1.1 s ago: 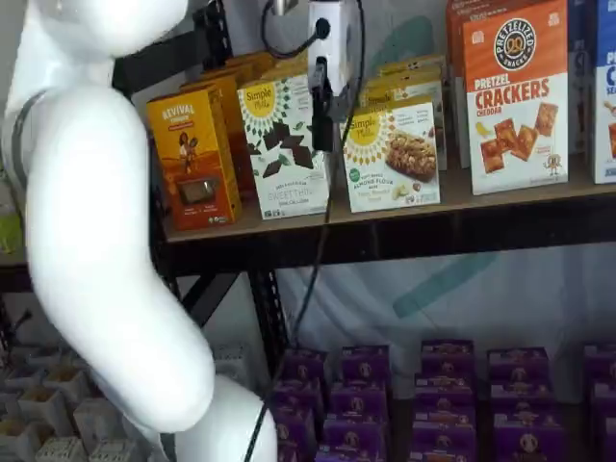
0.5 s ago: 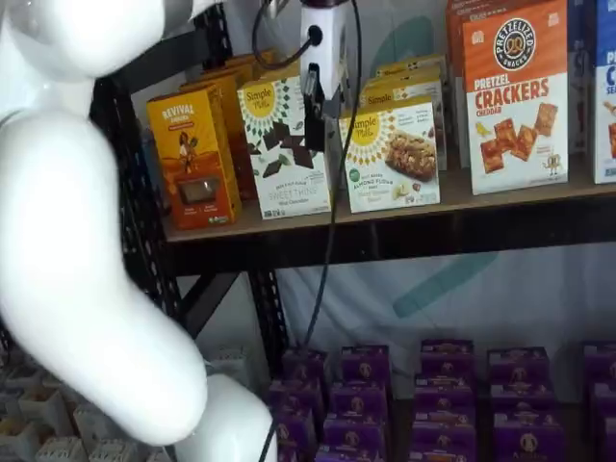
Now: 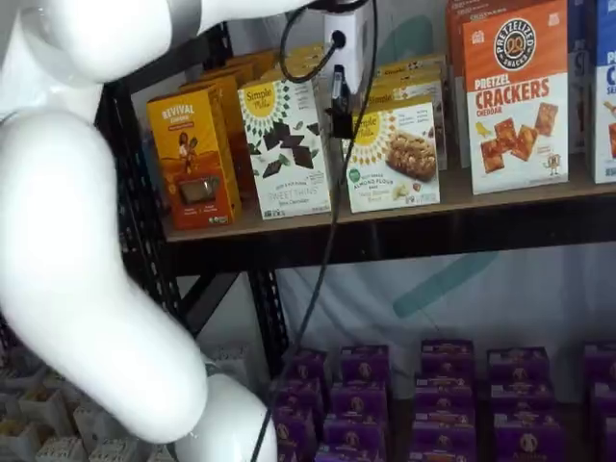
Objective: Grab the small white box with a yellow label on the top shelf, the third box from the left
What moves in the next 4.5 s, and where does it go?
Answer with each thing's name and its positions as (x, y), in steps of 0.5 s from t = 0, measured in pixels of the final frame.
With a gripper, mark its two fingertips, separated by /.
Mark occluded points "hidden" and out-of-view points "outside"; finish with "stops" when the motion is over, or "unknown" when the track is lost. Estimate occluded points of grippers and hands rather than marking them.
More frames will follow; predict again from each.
white and yellow almond flour bar box: (390, 155) (390, 155) (390, 155) (390, 155) (390, 155) (390, 155) (388, 155) (384, 156) (370, 167) (355, 191)
gripper: (344, 136)/(355, 93) (365, 144)/(373, 104) (367, 147)/(375, 117) (366, 156)/(374, 129) (366, 154)/(372, 134) (367, 151)/(371, 135) (366, 150)/(370, 138) (363, 149)/(366, 137) (344, 157)/(348, 145) (326, 191)/(332, 179)

